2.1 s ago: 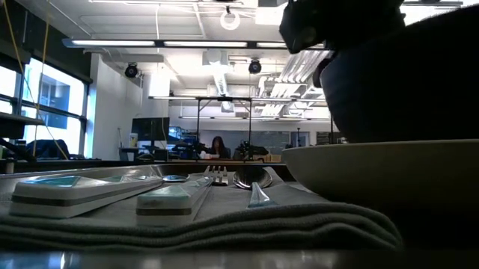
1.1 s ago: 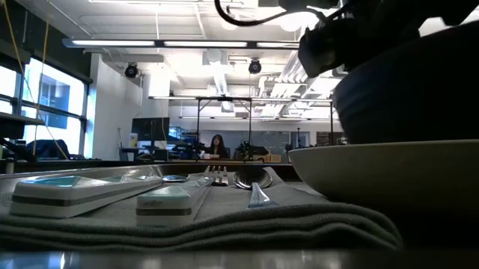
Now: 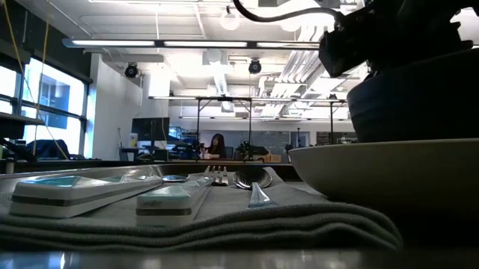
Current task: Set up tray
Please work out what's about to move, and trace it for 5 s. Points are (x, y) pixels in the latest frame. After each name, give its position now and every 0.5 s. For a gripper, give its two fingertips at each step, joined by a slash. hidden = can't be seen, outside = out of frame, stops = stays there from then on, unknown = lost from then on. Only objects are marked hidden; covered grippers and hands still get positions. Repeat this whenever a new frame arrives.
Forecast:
black bowl: (428, 104) (429, 103) (429, 103) (429, 103) (429, 103) (425, 104) (416, 106) (406, 108) (361, 117) (311, 124) (301, 126)
cream plate: (400, 173) (400, 173) (400, 173) (400, 173) (400, 173) (396, 172) (385, 170) (374, 168) (354, 164) (329, 162) (316, 162)
metal tray: (239, 224) (239, 224) (239, 224) (239, 224) (239, 224) (239, 223) (239, 221) (239, 219) (239, 203) (239, 191) (239, 189)
grey cloth napkin: (206, 218) (206, 218) (206, 218) (206, 218) (206, 218) (199, 213) (181, 201) (164, 189) (153, 181) hidden hidden
white-handled knife: (90, 193) (90, 193) (90, 193) (90, 193) (90, 193) (88, 190) (84, 185) (80, 179) (87, 171) hidden hidden
white-handled fork: (183, 197) (183, 197) (183, 197) (183, 197) (183, 197) (179, 195) (171, 188) (162, 182) (164, 174) (169, 169) (169, 168)
metal spoon: (255, 186) (255, 186) (255, 186) (255, 186) (255, 186) (250, 185) (236, 182) (222, 178) (205, 172) hidden hidden
robot's left gripper: outside outside (181, 19)/(180, 14) (191, 97)/(190, 93) (189, 137)/(188, 133) (191, 153)/(190, 150) (192, 169)/(192, 171) (189, 165)/(185, 169) (178, 162)/(176, 166) (174, 161)/(174, 164) (162, 160)/(161, 163)
robot's right gripper: (432, 137)/(425, 140) (432, 95)/(424, 103) (403, 1)/(403, 19) outside outside outside outside outside outside outside (446, 7)/(452, 19)

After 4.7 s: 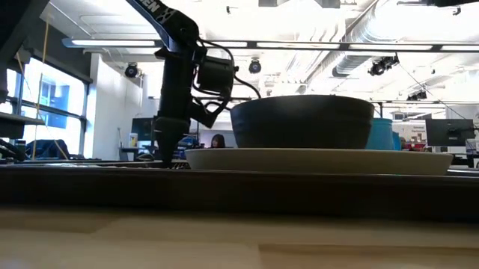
metal tray: (239, 190) (239, 189) (239, 189) (239, 189) (239, 189) (242, 188) (242, 187) (244, 186) (249, 185) (255, 184) (259, 183)
blue mug: (376, 143) (373, 143) (372, 143) (372, 143) (372, 143) (371, 144) (363, 145) (357, 145) stops
robot's left gripper: (170, 161)/(169, 164) (155, 158)/(155, 161) (165, 138)/(166, 140) (180, 84)/(184, 83) (197, 31)/(203, 24) (193, 32)/(198, 24) (192, 32)/(197, 25) stops
robot's right gripper: outside/(434, 2) (458, 15)/(467, 25) outside (475, 141)/outside (433, 167)/(451, 172) (431, 180)/(449, 182) (416, 178)/(422, 179) (408, 177)/(413, 178) (407, 177)/(413, 178) (404, 177)/(410, 177) (401, 177)/(413, 178)

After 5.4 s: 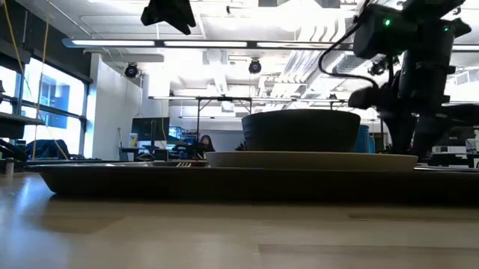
robot's left gripper: (189, 33)/(194, 25) (191, 32)/(195, 24) (188, 4)/outside (169, 3)/(169, 3) (148, 42)/(148, 42) (139, 61)/(139, 61) (140, 86)/(140, 85) (141, 96)/(141, 96) (140, 98)/(140, 98) (139, 104)/(139, 103) (134, 116)/(135, 111)
robot's right gripper: (399, 164)/(411, 166) (405, 138)/(424, 144) (393, 67)/(405, 82) (383, 33)/(384, 37) (383, 44)/(383, 44) (371, 51)/(371, 52) (377, 65)/(377, 65) (382, 74)/(382, 74) (382, 81)/(382, 81) (378, 48)/(378, 48) (375, 54)/(375, 54)

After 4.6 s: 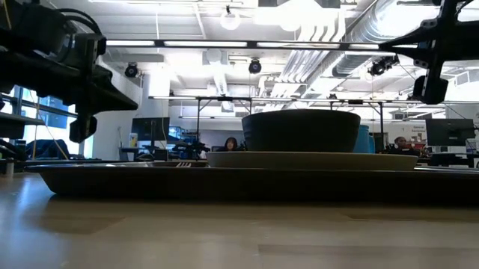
robot's left gripper: (137, 108)/(137, 107) (133, 118)/(134, 113) (123, 133)/(124, 130) (143, 89)/(142, 88) (140, 99)/(139, 98) (133, 101)/(131, 100) (128, 90)/(127, 88) (114, 81)/(111, 78) (119, 86)/(116, 84) (118, 101)/(115, 99) (118, 101)/(115, 99)
robot's right gripper: (378, 48)/(378, 48) (376, 52)/(376, 52) (375, 45)/(375, 45) (379, 66)/(379, 66) (379, 66)/(379, 66) (379, 67)/(379, 67) (379, 88)/(379, 88) (380, 83)/(380, 83) stops

